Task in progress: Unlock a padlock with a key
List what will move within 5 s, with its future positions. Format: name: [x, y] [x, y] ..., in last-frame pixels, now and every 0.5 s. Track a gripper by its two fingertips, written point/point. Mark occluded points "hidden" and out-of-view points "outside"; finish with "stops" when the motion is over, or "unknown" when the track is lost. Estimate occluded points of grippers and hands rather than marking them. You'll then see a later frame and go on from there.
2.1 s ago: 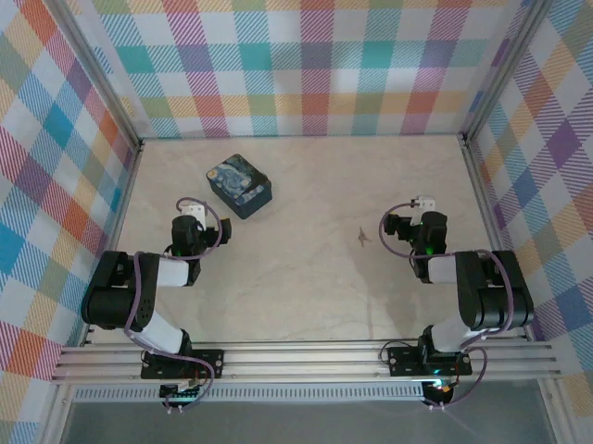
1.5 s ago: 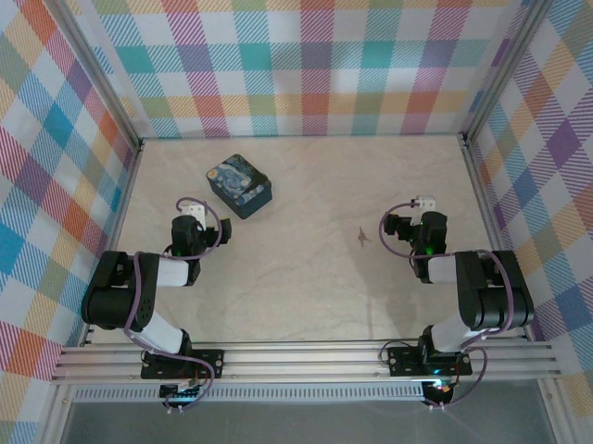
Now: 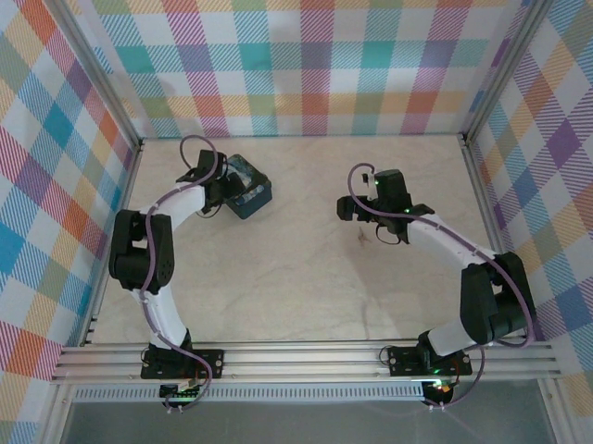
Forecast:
blue Starry Night tin box: [239, 186] [274, 195] [290, 221] [288, 223] [284, 219] stops
small black padlock: [264, 178] hidden [316, 214] hidden hidden [306, 237] stops
small keys on a ring: [363, 237] [363, 237] [363, 237] [363, 237] hidden [363, 237] [363, 237] hidden [299, 238] [285, 236] [282, 236]
robot's left gripper: [212, 198]/[237, 186] [255, 196]/[273, 194] [261, 223]/[282, 224] [266, 213]/[285, 210] [259, 197]/[280, 193] [240, 224]/[265, 221] [241, 240]/[267, 238] [264, 241]/[288, 235] [279, 236]/[294, 216] [284, 237]/[291, 220] [282, 234]/[286, 224]
robot's right gripper: [346, 203]/[377, 201] [338, 203]/[368, 202] [321, 201]/[343, 200] [296, 225]/[313, 223] [285, 237]/[306, 234] [356, 227]/[368, 228] [361, 233]/[364, 234] [337, 225]/[337, 225] [299, 232]/[300, 232] [285, 231]/[286, 231] [285, 230]/[285, 230]

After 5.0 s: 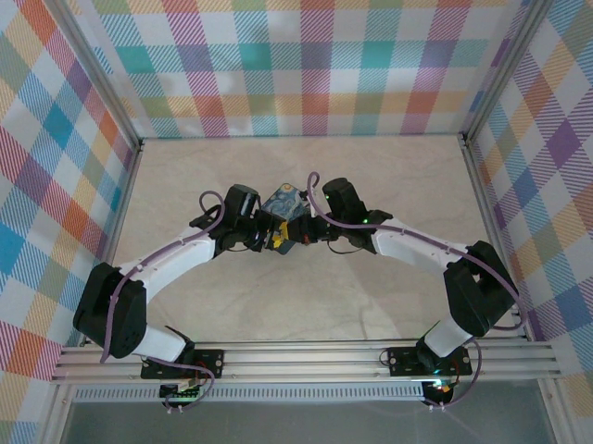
robot's left gripper: [282, 234]/[286, 224] [279, 237]/[285, 221] [279, 235]/[284, 223] [277, 231]/[279, 226] [274, 241]/[280, 225] [276, 233]/[279, 225] [273, 231]/[274, 229] [274, 227]/[274, 226] [275, 227]/[275, 226] [278, 222]/[278, 222] [284, 226]/[284, 226]

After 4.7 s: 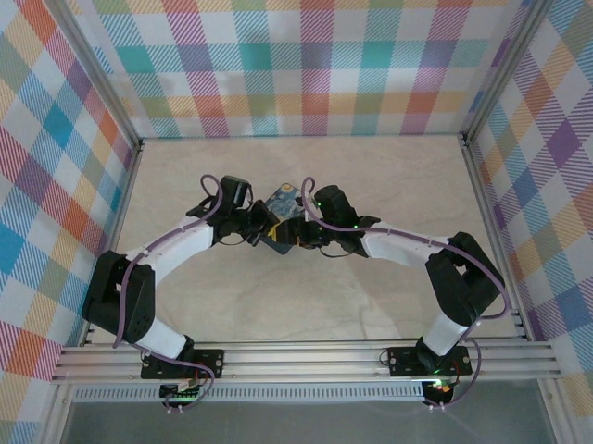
small keys on a ring: [272, 235] [275, 236] [280, 236] [286, 234] [283, 232] [279, 232] [276, 232] [276, 232] [277, 230] [279, 229] [281, 227]
robot's left gripper: [281, 223]/[281, 223] [284, 226]/[284, 226] [273, 230]/[282, 221] [259, 237]/[266, 228] [268, 238]/[272, 228] [273, 236]/[276, 226] [274, 231]/[275, 228] [273, 231]/[273, 230] [271, 224]/[271, 224] [278, 221]/[278, 221] [280, 218]/[280, 218]
robot's right gripper: [274, 233]/[285, 235] [277, 236]/[281, 236] [279, 236]/[281, 236] [290, 227]/[291, 227] [288, 221]/[289, 222] [282, 225]/[283, 225] [279, 224]/[280, 224] [277, 231]/[283, 235] [286, 231]/[293, 233] [285, 225]/[291, 227] [284, 220]/[290, 224]

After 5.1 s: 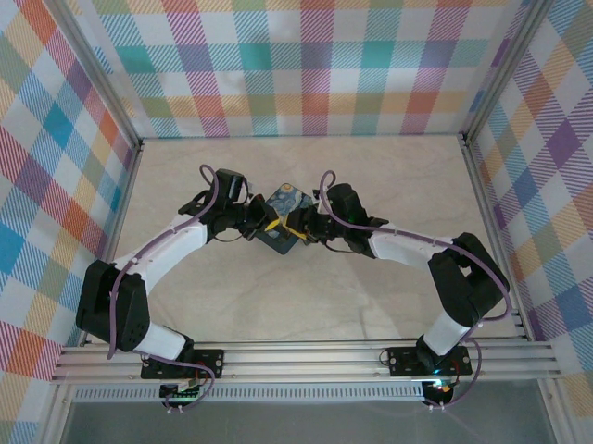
small keys on a ring: [282, 227] [292, 227] [296, 229] [296, 230] [299, 233] [303, 234] stops
robot's left gripper: [280, 218]/[280, 218] [285, 217]/[285, 217] [293, 219]/[293, 219] [296, 221]/[296, 221] [298, 218]/[298, 218] stops
robot's right gripper: [285, 219]/[291, 224] [299, 217]/[307, 219] [297, 224]/[304, 223] [299, 225]/[306, 224] [300, 226]/[303, 226] [304, 228]/[309, 228] [307, 222]/[312, 223] [305, 221]/[309, 221] [305, 222]/[308, 223] stops

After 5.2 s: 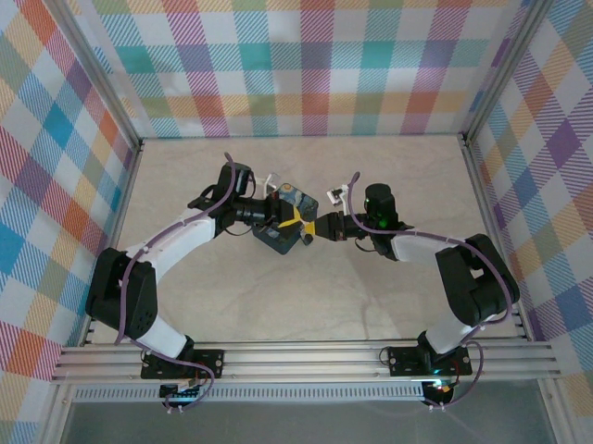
small keys on a ring: [305, 231] [304, 231] [302, 230] [301, 230] [301, 230] [302, 229] [302, 230] [303, 230] [311, 232] [335, 230] [350, 233]
robot's left gripper: [301, 216]/[301, 216] [300, 216]/[300, 216] [300, 216]/[300, 216] [300, 216]/[300, 216] [299, 217]/[299, 217] [298, 218]/[299, 218] [297, 218]/[297, 218] [295, 220]/[297, 218] [282, 223]/[292, 217] [293, 252]/[310, 246] [294, 248]/[313, 239]
robot's right gripper: [305, 225]/[306, 226] [304, 225]/[307, 226] [301, 225]/[303, 225] [301, 225]/[305, 226] [302, 222]/[305, 223] [303, 221]/[304, 222] [303, 222]/[303, 222] [304, 222]/[304, 222] [309, 226]/[310, 226] [338, 220]/[338, 220] [356, 224]/[357, 224]

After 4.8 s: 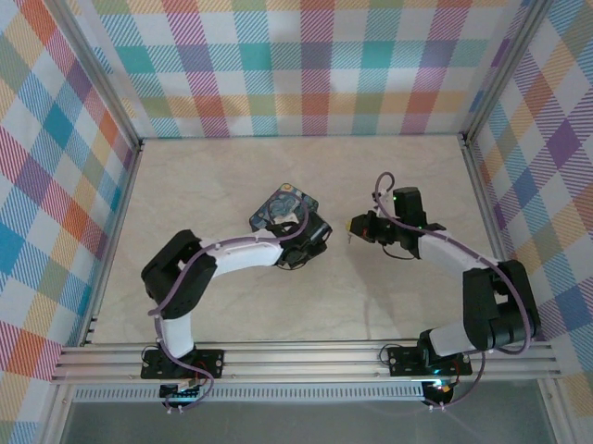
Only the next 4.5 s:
blue Starry Night tin box: [284, 218] [279, 208] [273, 201] [274, 200] [274, 200] [274, 200] [276, 204] [277, 207] [274, 214] [271, 219]
small keys on a ring: [348, 232] [353, 233] [350, 233] [348, 235] [345, 236] [342, 238] [330, 244] [317, 250] [306, 247] [300, 244]
robot's left gripper: [301, 252]/[319, 243] [277, 240]/[296, 231] [291, 229]/[311, 222] [283, 228]/[303, 224] [277, 224]/[296, 222] [281, 222]/[292, 222] [287, 227]/[296, 227] [291, 225]/[299, 222] [286, 227]/[292, 221] [284, 228]/[289, 221]
robot's right gripper: [350, 224]/[350, 224] [355, 227]/[355, 227] [352, 227]/[352, 227] [351, 227]/[351, 227] [348, 230]/[349, 230] [345, 232]/[345, 233] [338, 239]/[338, 239] [318, 249]/[318, 249] [308, 236]/[308, 236] [301, 238]/[302, 238]

